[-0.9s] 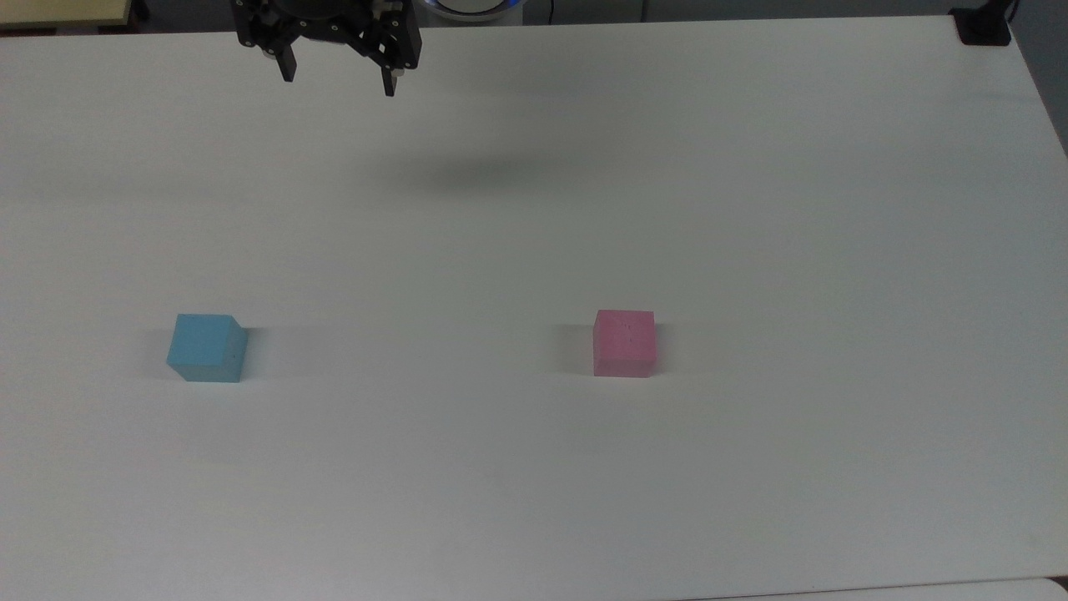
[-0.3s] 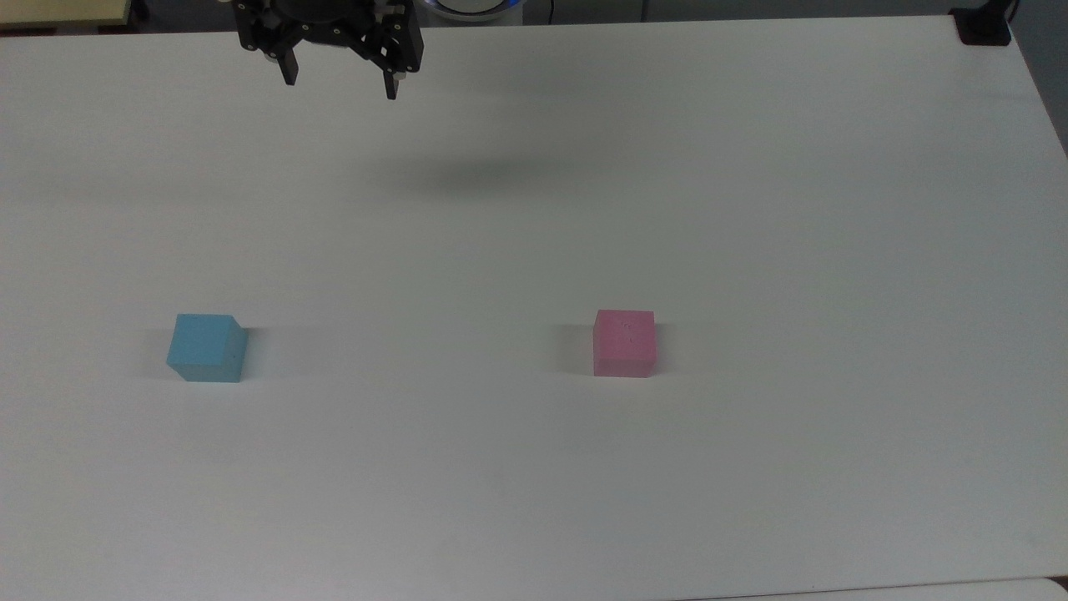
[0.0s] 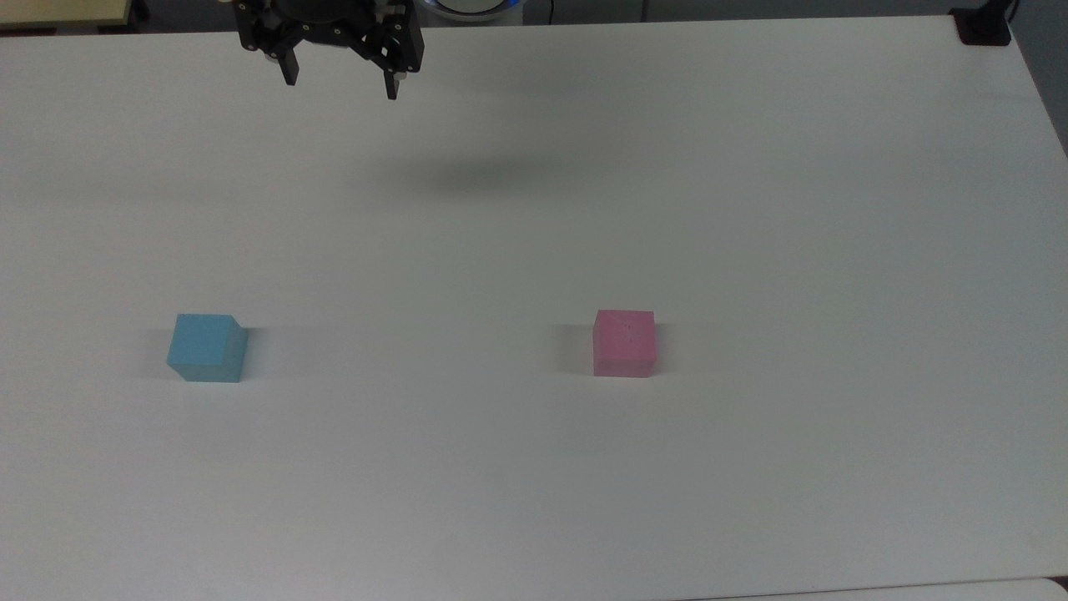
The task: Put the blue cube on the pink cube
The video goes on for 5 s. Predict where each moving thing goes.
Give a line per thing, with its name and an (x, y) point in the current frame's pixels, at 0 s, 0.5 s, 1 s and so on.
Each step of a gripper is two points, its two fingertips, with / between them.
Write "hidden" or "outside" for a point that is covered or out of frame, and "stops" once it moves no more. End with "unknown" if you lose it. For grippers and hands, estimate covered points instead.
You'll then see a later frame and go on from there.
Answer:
blue cube: (207, 347) (207, 347) (207, 347) (207, 347) (210, 349) (210, 357) (325, 307) (469, 280) (599, 290) (627, 304) (634, 316)
gripper: (298, 78)/(391, 93) (278, 100)/(370, 116) (212, 220)/(296, 239) (168, 307)/(247, 327) (180, 334)/(255, 352) (191, 361)/(241, 373) (198, 316)/(256, 328) (467, 300)/(526, 302) (570, 312)/(623, 314) (608, 319)/(657, 321) (605, 336)/(656, 342)

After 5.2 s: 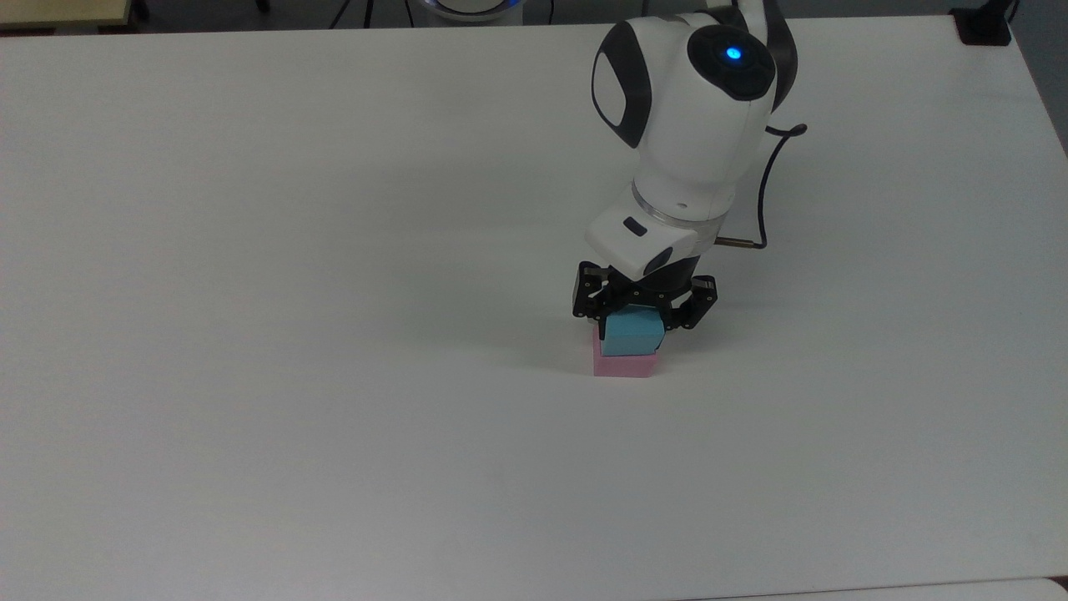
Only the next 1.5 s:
gripper: (606, 341)/(655, 347) (592, 343)/(669, 358) (472, 234)/(561, 260) (319, 87)/(409, 116)

